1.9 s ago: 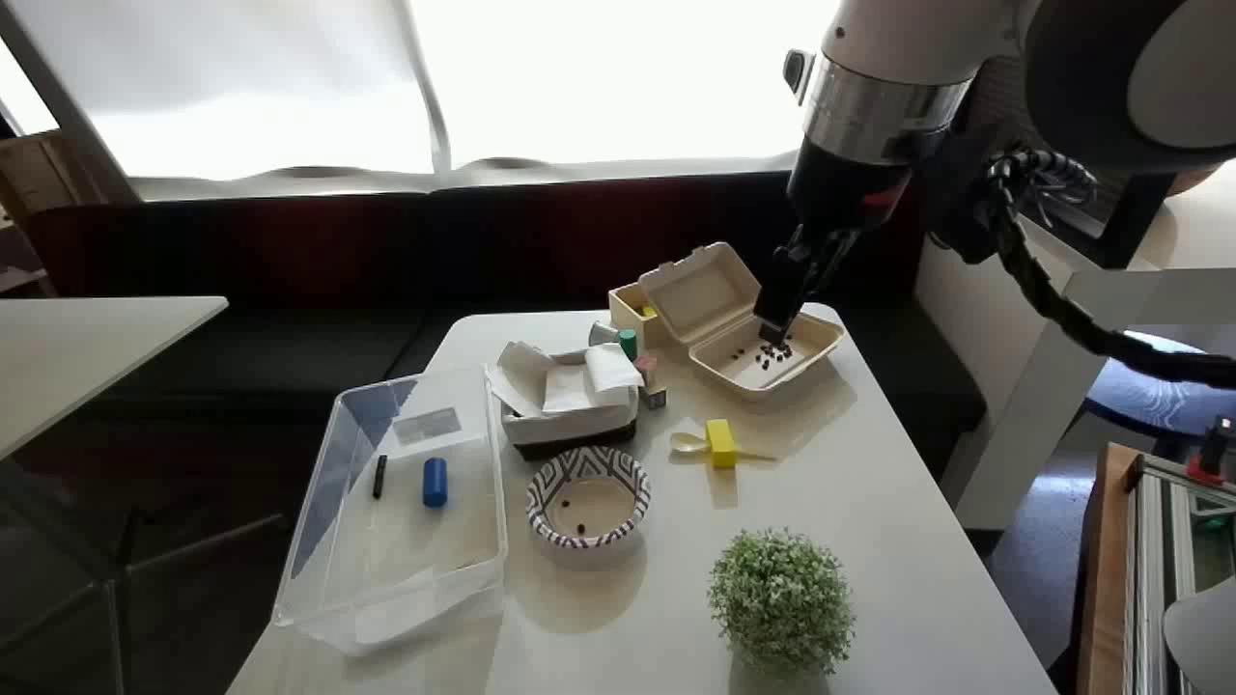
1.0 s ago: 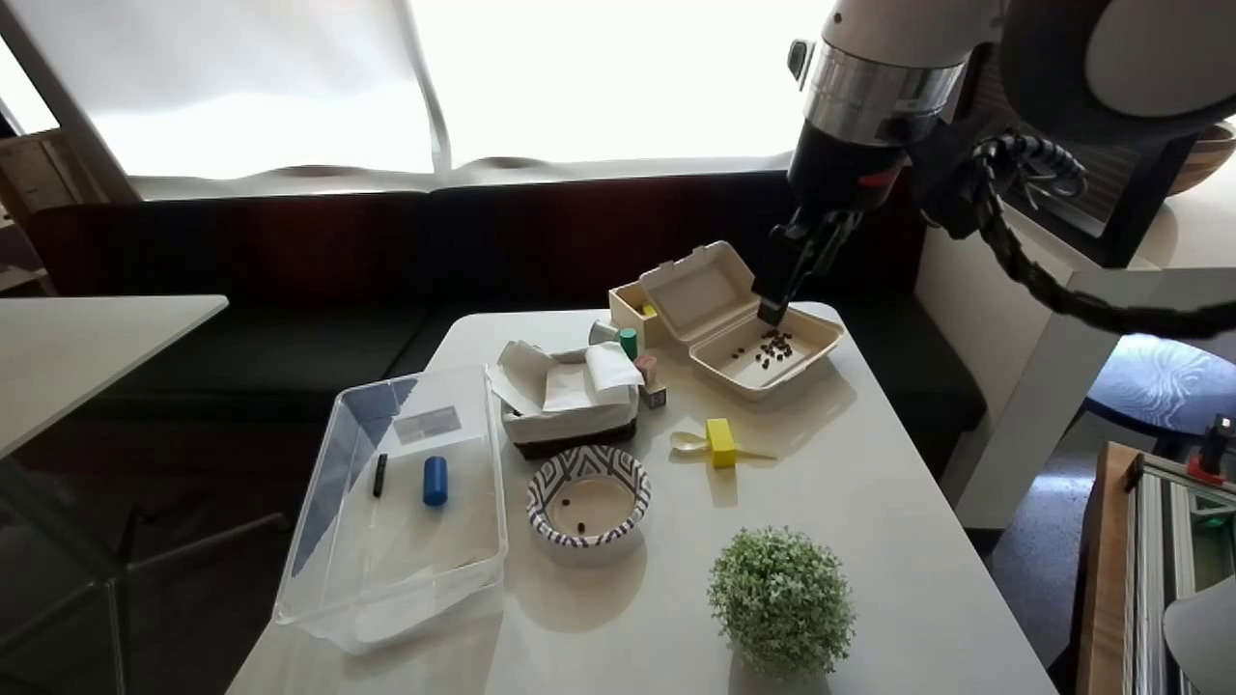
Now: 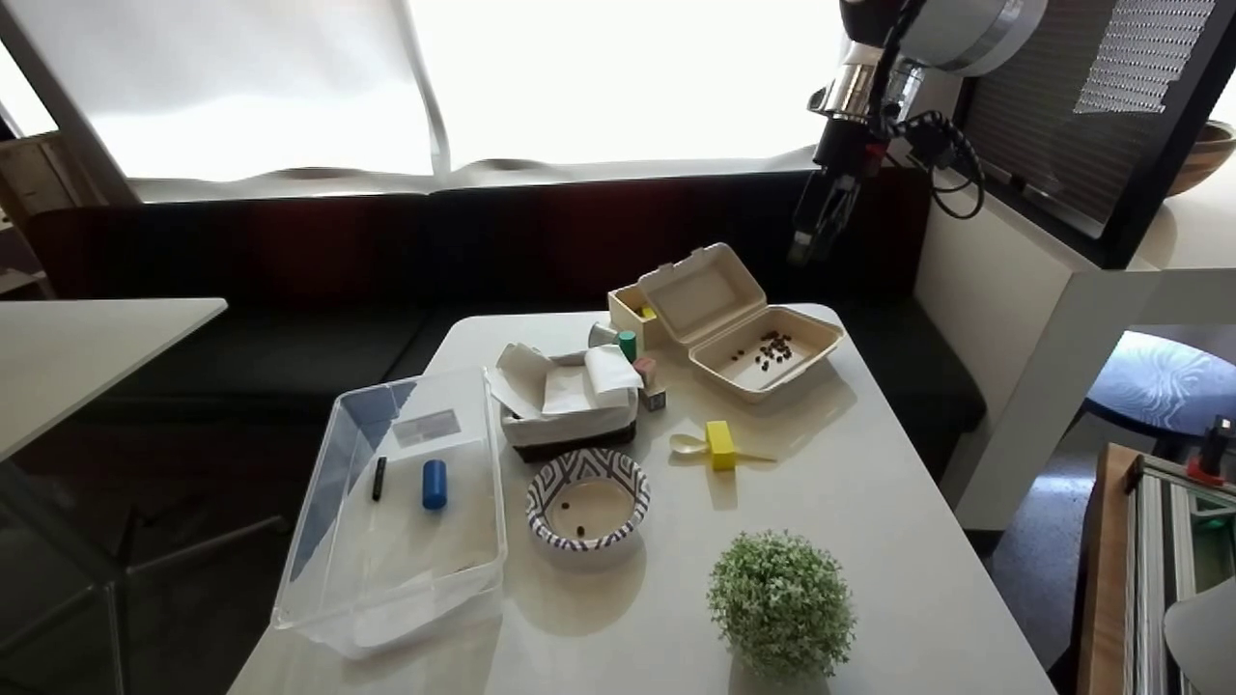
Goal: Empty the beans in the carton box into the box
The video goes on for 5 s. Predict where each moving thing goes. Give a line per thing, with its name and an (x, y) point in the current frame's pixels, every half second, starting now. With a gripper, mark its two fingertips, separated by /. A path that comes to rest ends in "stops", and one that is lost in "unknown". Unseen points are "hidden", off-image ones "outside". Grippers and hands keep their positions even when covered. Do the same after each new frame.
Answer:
gripper: (816, 259)/(798, 264) (809, 258)/(790, 263) (818, 254)/(796, 252) (819, 282)/(802, 280) (815, 282)/(798, 281) (814, 293)/(797, 292) (809, 307)/(790, 306) (799, 324)/(783, 321) (796, 330)/(783, 326) stops

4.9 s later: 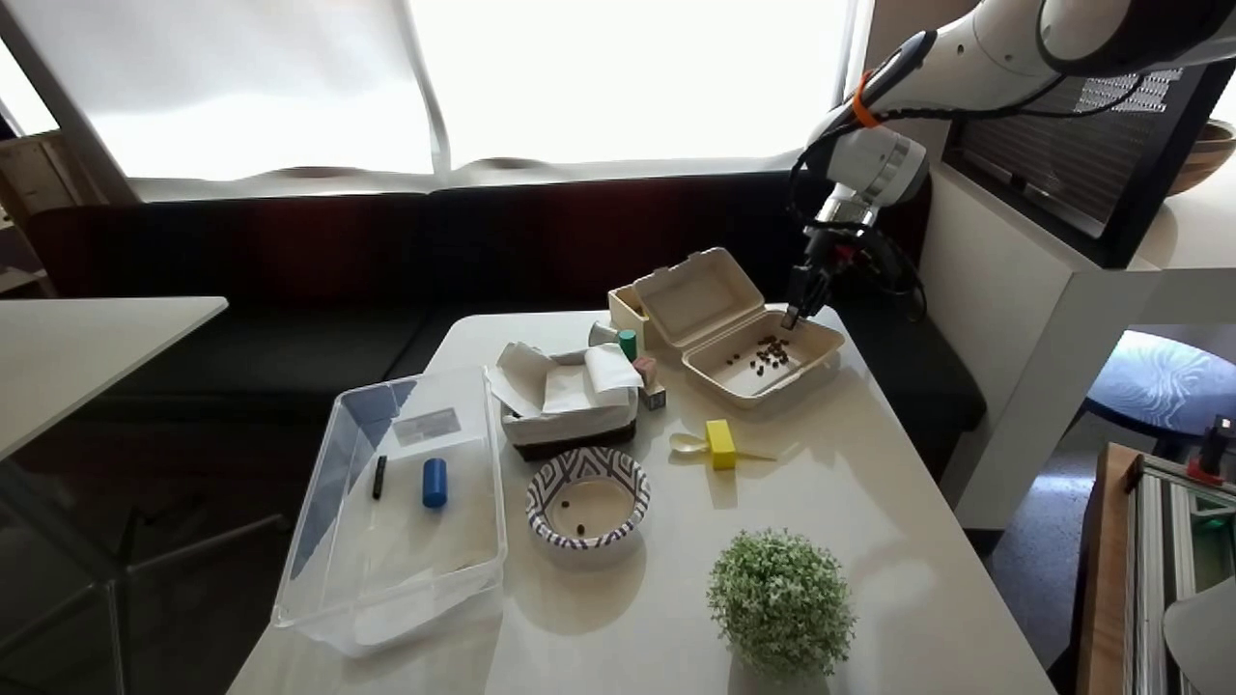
beige clamshell carton box: (736, 330) (735, 322) (734, 314) (735, 290) (718, 271) (682, 257) (661, 262) (645, 251) (631, 240) (625, 243) (616, 244)
dark beans: (767, 355) (768, 344) (769, 334) (771, 310) (757, 292) (722, 286) (690, 310) (670, 311) (651, 317) (635, 336) (623, 344)
gripper: (794, 334)/(789, 330) (790, 333)/(790, 333) (789, 320)/(789, 320) (794, 293)/(793, 293) (788, 271)/(787, 271) (751, 258)/(750, 258) (733, 263)/(732, 263) (719, 248)/(717, 248) (709, 235)/(708, 236) stops

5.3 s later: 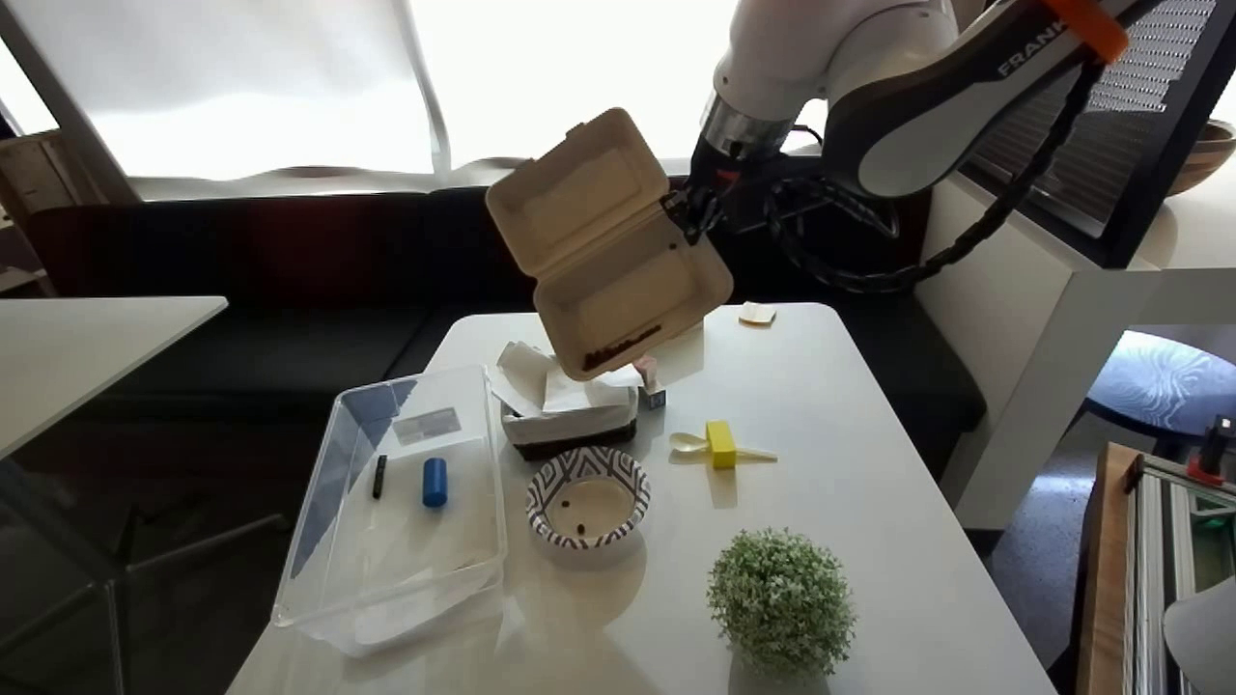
beige clamshell carton box: (610, 245) (603, 254) (601, 257) (594, 259) (585, 260) (575, 271) (566, 280) (557, 287) (548, 293) stops
dark beans: (618, 347) (620, 366) (625, 380) (622, 389) (618, 390) (617, 399) (614, 405) (610, 408) stops
gripper: (691, 239)/(690, 240) (689, 237)/(687, 238) (692, 228)/(690, 230) (688, 226)/(686, 227) (676, 226)/(674, 227) (667, 234)/(665, 236) (657, 236)/(655, 238) (641, 241)/(640, 243) stops

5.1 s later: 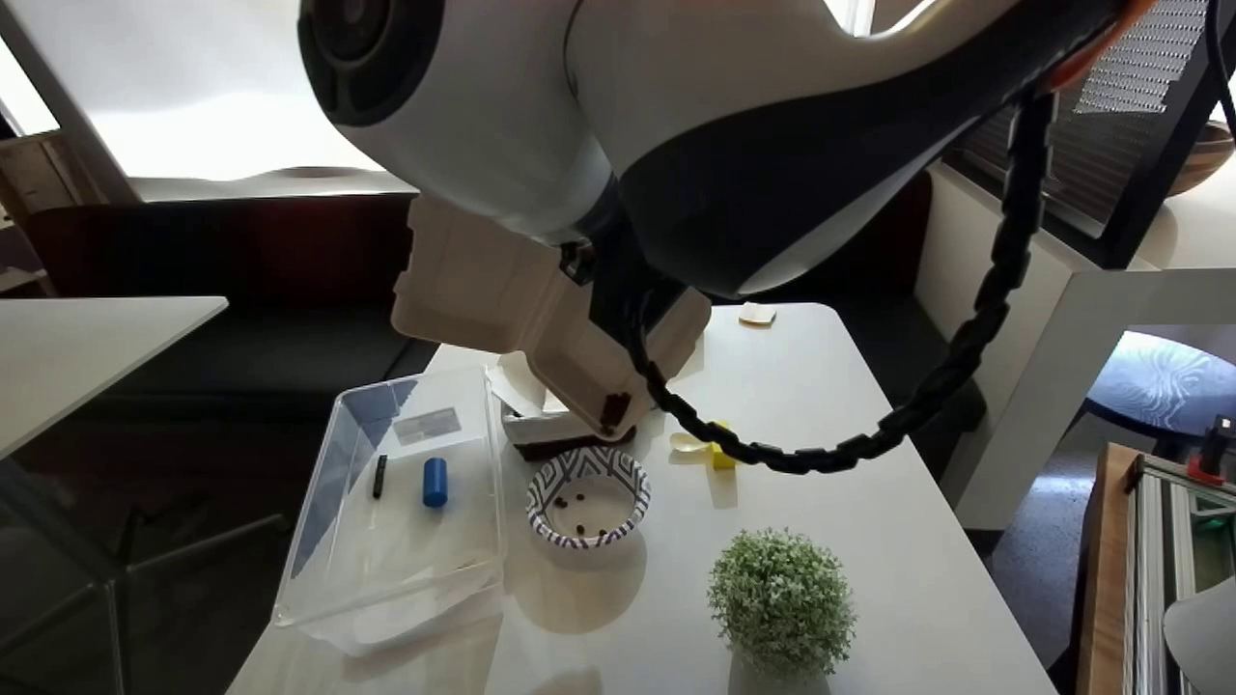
beige clamshell carton box: (550, 297) (547, 299) (539, 303) (538, 307) (543, 311) (548, 314) (552, 313) (544, 315) (533, 315) (520, 317) (516, 305)
dark beans: (612, 415) (614, 416) (607, 422) (602, 444) (597, 476) (593, 504) stops
gripper: (640, 234)/(639, 236) (641, 227)/(640, 229) (624, 231)/(623, 233) (621, 229)/(619, 231) (620, 225)/(618, 227) (625, 221)/(624, 223) (622, 220)/(621, 223) (606, 215)/(605, 218) (600, 221)/(599, 223) (591, 221)/(590, 223) (579, 220)/(578, 222)

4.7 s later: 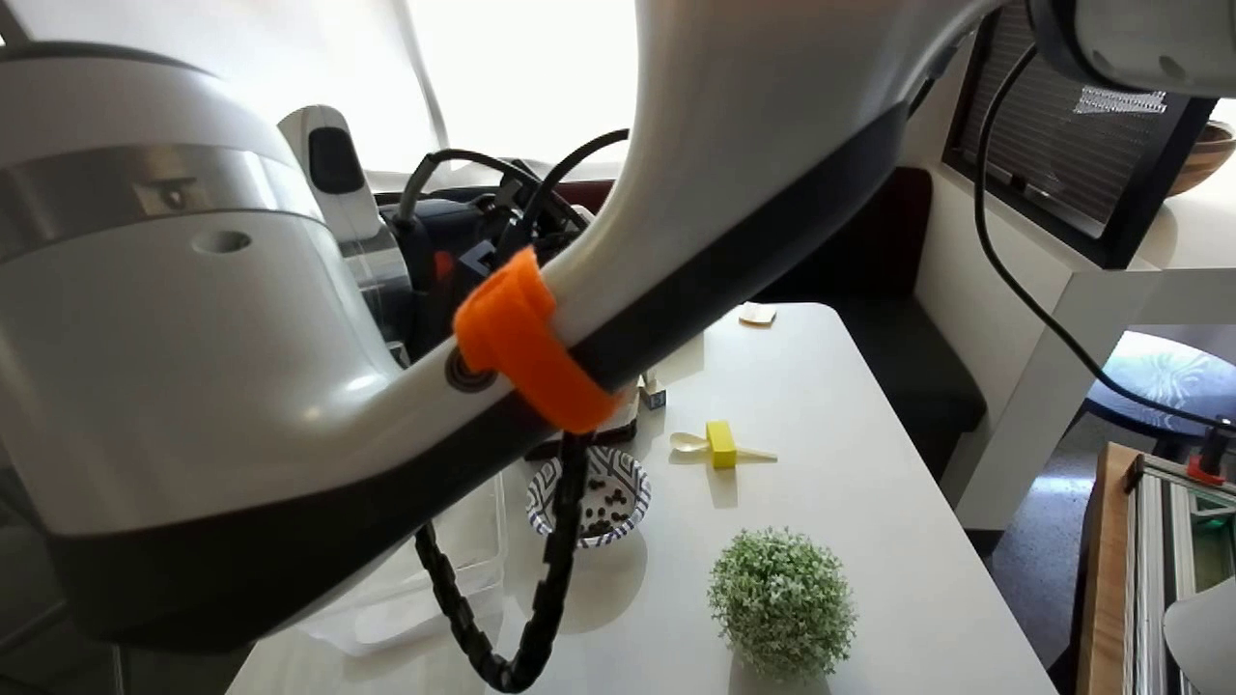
beige clamshell carton box: (514, 317) (517, 295) (534, 290) (551, 285) (566, 281) (570, 272) (584, 243) (627, 204) (685, 242) (726, 275) (738, 279)
gripper: (584, 220)/(583, 222) (577, 213)/(576, 215) (563, 203)/(562, 205) (622, 216)/(620, 218) (658, 236)/(656, 237) (666, 235)/(664, 236) (666, 222)/(664, 222) (713, 217)/(711, 216) (768, 288)/(767, 288) (802, 294)/(800, 294) (806, 300)/(804, 299)

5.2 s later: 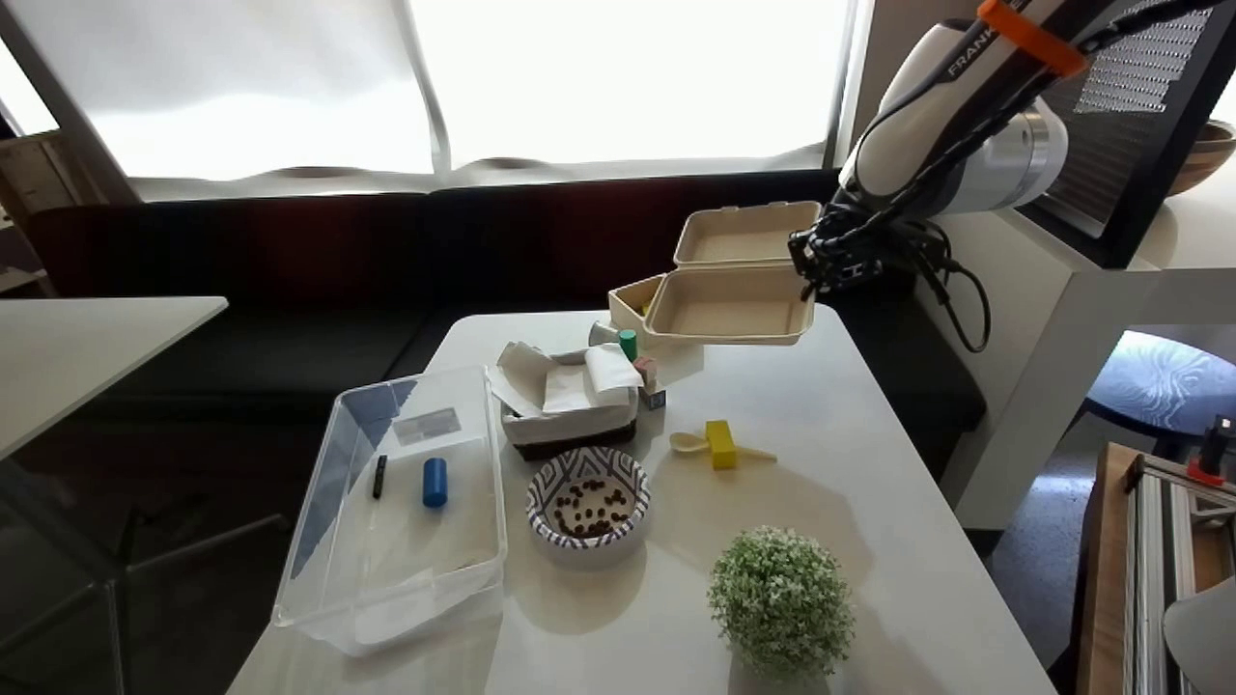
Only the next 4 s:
beige clamshell carton box: (738, 276) (739, 282) (738, 290) (747, 311) (756, 317) (760, 320) (766, 327) stops
gripper: (806, 299)/(804, 298) (806, 301)/(805, 300) (807, 306)/(806, 306) (815, 331)/(814, 331) (821, 350)/(819, 349) (829, 354)/(816, 352) (842, 334)/(800, 326) (874, 321)/(818, 312) (887, 316)/(828, 304)

